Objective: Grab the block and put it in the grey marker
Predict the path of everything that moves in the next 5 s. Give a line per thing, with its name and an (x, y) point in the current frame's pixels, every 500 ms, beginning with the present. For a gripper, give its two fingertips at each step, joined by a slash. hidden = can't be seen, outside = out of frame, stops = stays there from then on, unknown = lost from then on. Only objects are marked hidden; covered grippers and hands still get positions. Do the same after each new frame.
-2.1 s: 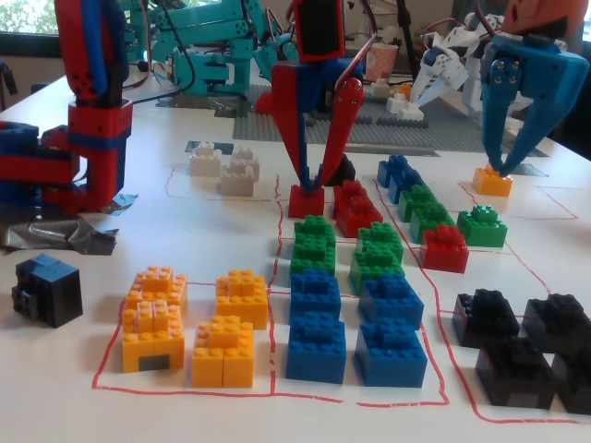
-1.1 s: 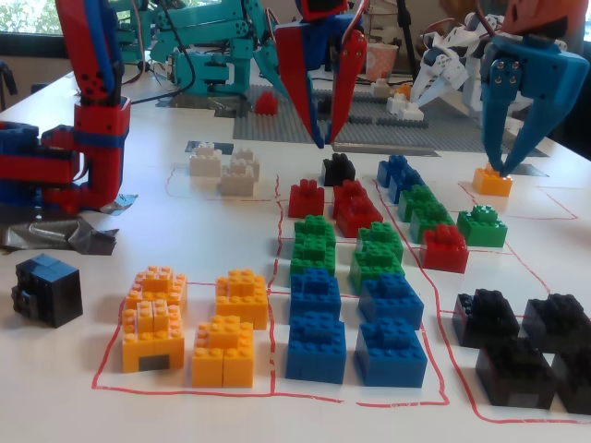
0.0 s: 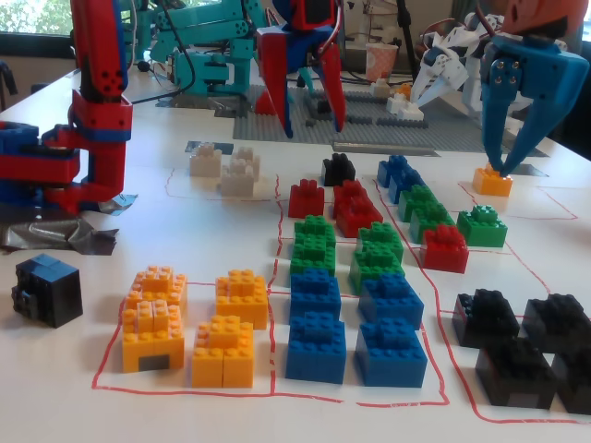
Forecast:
black block: (338, 170) (338, 170) (338, 170) (338, 170) (338, 170) (331, 169) (322, 147) (318, 107) (287, 73) (246, 54) (216, 76)
left gripper: (290, 138)/(339, 131) (298, 147)/(351, 142) (306, 157)/(362, 152) (314, 166)/(374, 162) (311, 179)/(368, 177) (312, 179)/(350, 179) (305, 158)/(340, 158) (299, 119)/(334, 116) (272, 85)/(299, 81) (239, 65)/(254, 62) (209, 87)/(222, 84)
right gripper: (498, 171)/(504, 174) (498, 171)/(504, 174) (498, 171)/(504, 174) (498, 171)/(504, 174) (522, 189)/(530, 194) (514, 185)/(522, 190) (512, 149)/(524, 152) (500, 137)/(540, 141) (477, 138)/(535, 145) (465, 154)/(525, 160) (465, 159)/(523, 166)

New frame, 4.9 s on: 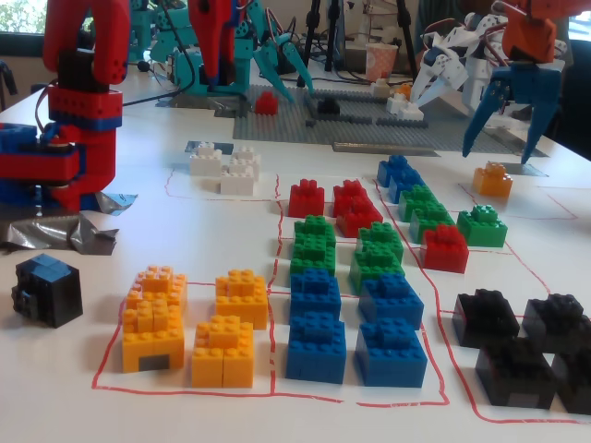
black block: (217, 70) (211, 102) (206, 115) (203, 132) (201, 134) stops
orange block: (492, 180) (492, 180) (488, 180) (490, 169) (507, 147) (525, 125) (529, 129) (525, 151) (523, 160) stops
left gripper: (211, 81)/(223, 78) (204, 113)/(219, 109) (197, 126)/(215, 122) (200, 130)/(216, 126) (210, 102)/(222, 99) (220, 75)/(228, 73) (247, 68)/(253, 66) (286, 74)/(291, 72) (304, 90)/(310, 88) (309, 112)/(316, 110) (314, 134)/(321, 131)
right gripper: (464, 156)/(523, 163) (468, 174)/(525, 177) (460, 185)/(507, 188) (470, 178)/(507, 181) (488, 155)/(525, 159) (505, 133)/(542, 137) (508, 135)/(546, 139) (501, 153)/(543, 157) (503, 154)/(538, 158) (511, 143)/(533, 147) (518, 132)/(528, 136)

